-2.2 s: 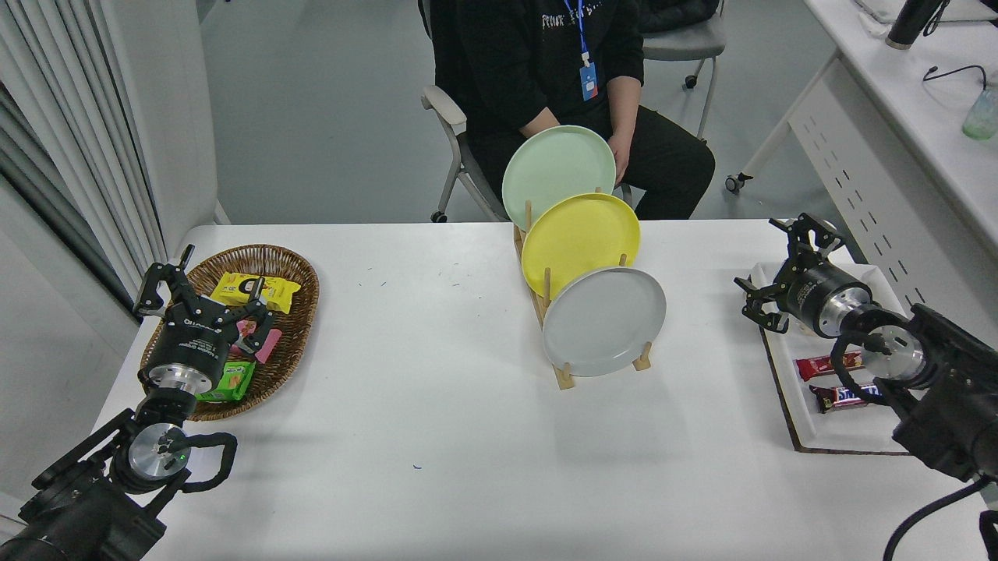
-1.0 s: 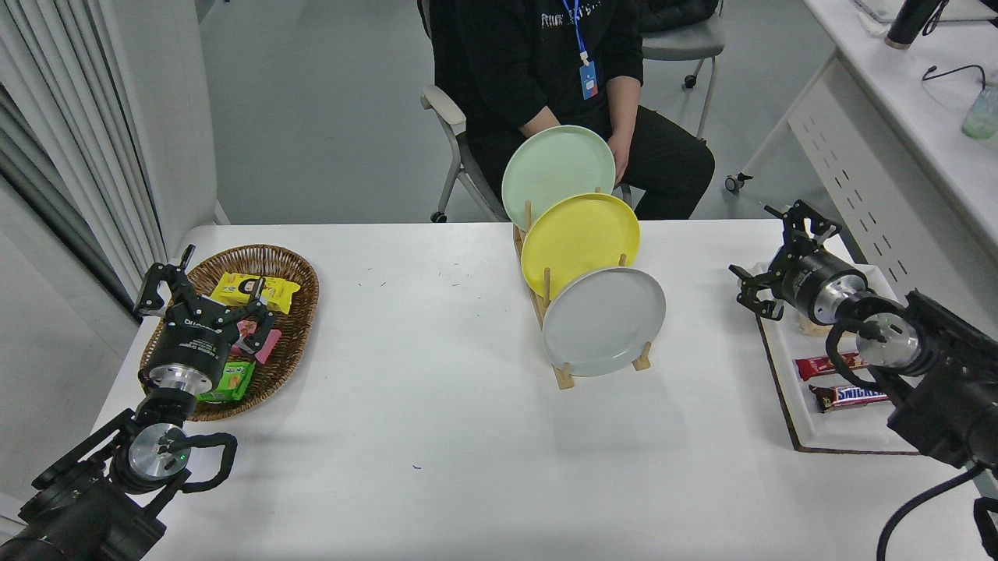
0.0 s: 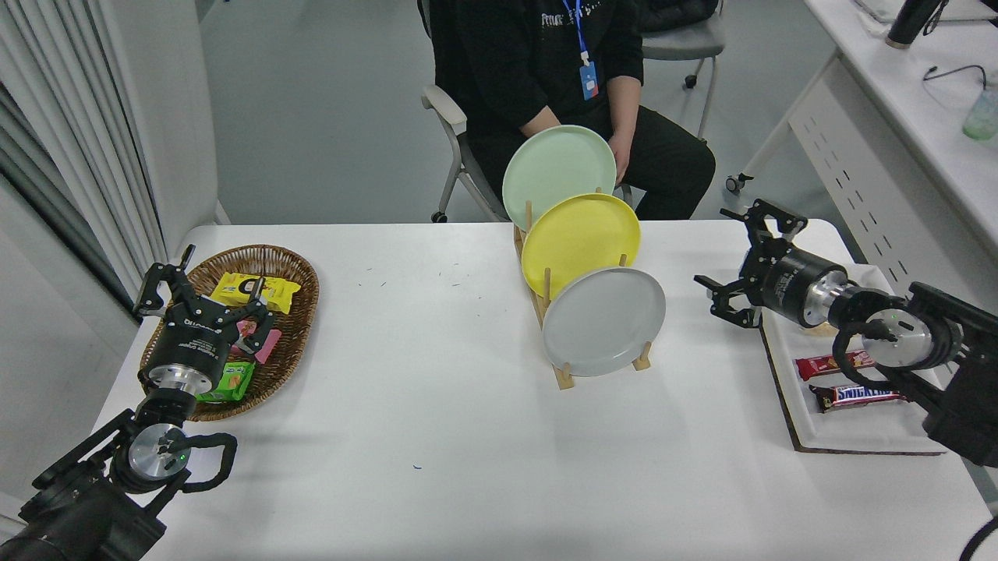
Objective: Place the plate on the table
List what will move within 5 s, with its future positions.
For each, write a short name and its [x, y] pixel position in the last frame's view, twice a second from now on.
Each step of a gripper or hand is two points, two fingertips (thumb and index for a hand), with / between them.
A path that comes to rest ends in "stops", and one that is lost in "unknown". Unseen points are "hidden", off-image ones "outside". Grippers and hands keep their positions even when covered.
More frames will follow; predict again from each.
robot's right gripper: [735, 205]/[708, 264] [684, 257]/[664, 320] [649, 261]/[627, 323] [640, 244]/[617, 305] [646, 227]/[625, 288] [629, 232]/[614, 286] [615, 238]/[603, 283] [611, 247]/[602, 283] [610, 249]/[603, 281] [617, 250]/[611, 274] [618, 252]/[614, 269]

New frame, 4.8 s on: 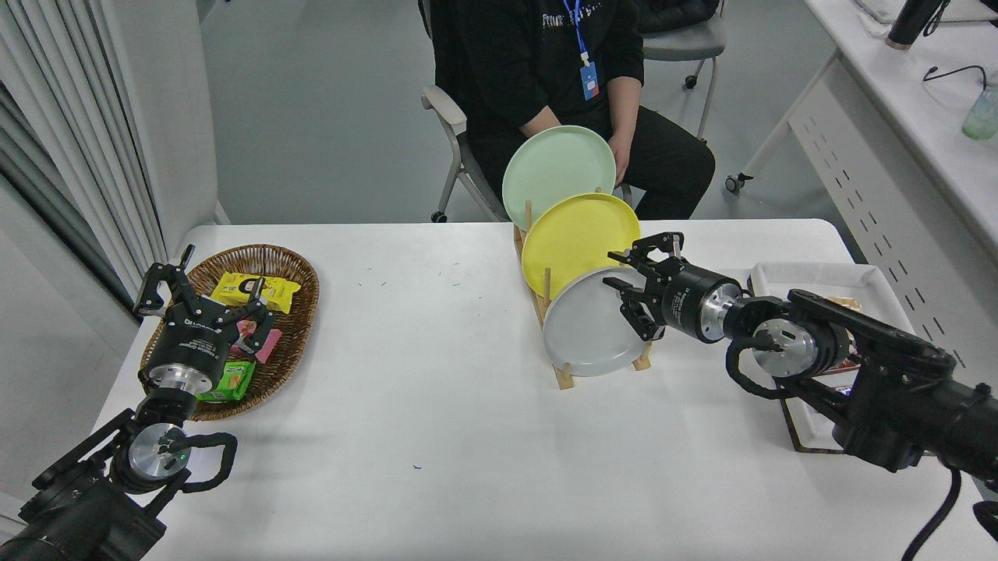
grey plate: [605, 321] [605, 321] [605, 321] [606, 319] [610, 315] [610, 310] [607, 307] [596, 304] [581, 228] [560, 174] [518, 165]
robot's right gripper: [618, 251]/[613, 272] [618, 252]/[615, 267] [620, 253]/[618, 263] [624, 253]/[622, 260] [632, 252]/[632, 255] [635, 253]/[635, 253] [636, 252]/[636, 252] [631, 249]/[631, 249] [629, 188]/[629, 188] [620, 94]/[620, 94] [560, 74]/[560, 74]

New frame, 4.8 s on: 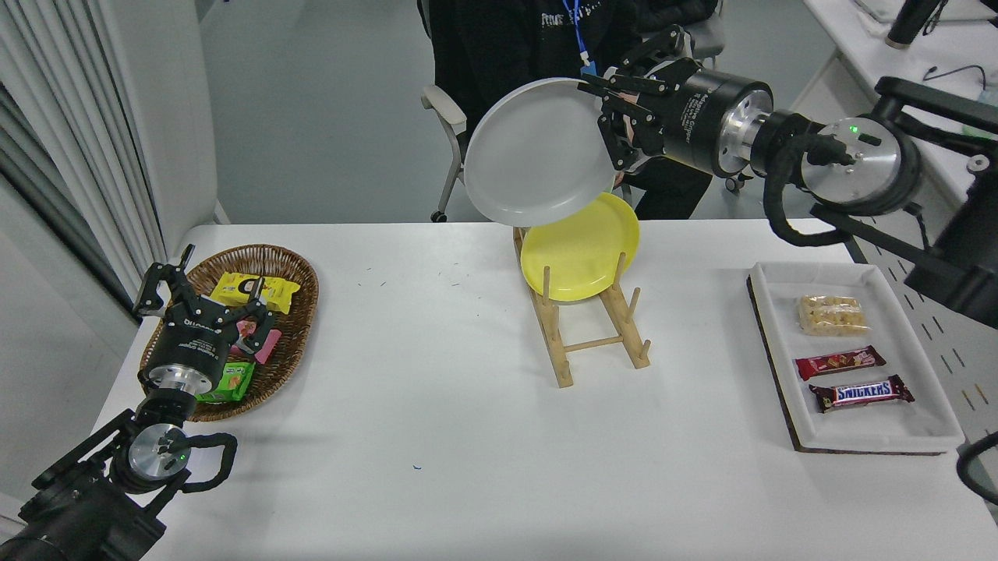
grey plate: [541, 153] [481, 187] [460, 282] [429, 357] [418, 402] [429, 425] [442, 446] [451, 469] [452, 485] [457, 491] [456, 498]
left hand: outside outside [574, 143]/[574, 162] [574, 143]/[574, 162] [574, 143]/[574, 162] [575, 143]/[577, 161] [601, 135]/[604, 153] [601, 135]/[603, 153] [564, 143]/[564, 162] stops
robot's right gripper: [583, 74]/[583, 74] [526, 99]/[526, 99] [501, 204]/[501, 204] [471, 288]/[471, 288] [475, 344]/[475, 344] [485, 371]/[485, 371] [504, 401]/[504, 401] [514, 431]/[514, 431] [514, 449]/[514, 449] [519, 457]/[519, 457] [525, 453]/[507, 467]

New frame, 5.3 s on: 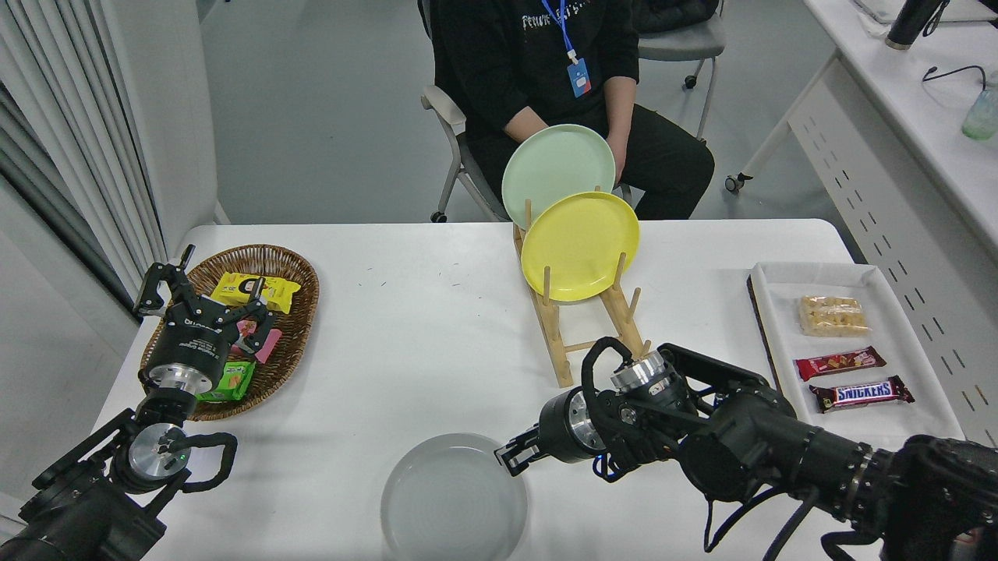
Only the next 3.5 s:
left hand: [564, 143]/[564, 162] [564, 143]/[564, 162] [644, 55]/[662, 81] [561, 31]/[595, 32] [542, 105]/[573, 113] [558, 145]/[558, 164] stops
right hand: [607, 165]/[611, 182] [607, 165]/[611, 182] [629, 45]/[657, 76] [721, 8]/[739, 14] [741, 61]/[752, 80] [684, 141]/[685, 157] [647, 163]/[656, 172] [646, 164]/[655, 173]
robot's right gripper: [536, 446]/[497, 474] [539, 427]/[493, 459] [532, 355]/[485, 388] [535, 279]/[498, 329] [525, 209]/[502, 275] [617, 164]/[583, 228] [755, 146]/[702, 198] [809, 182]/[754, 227]

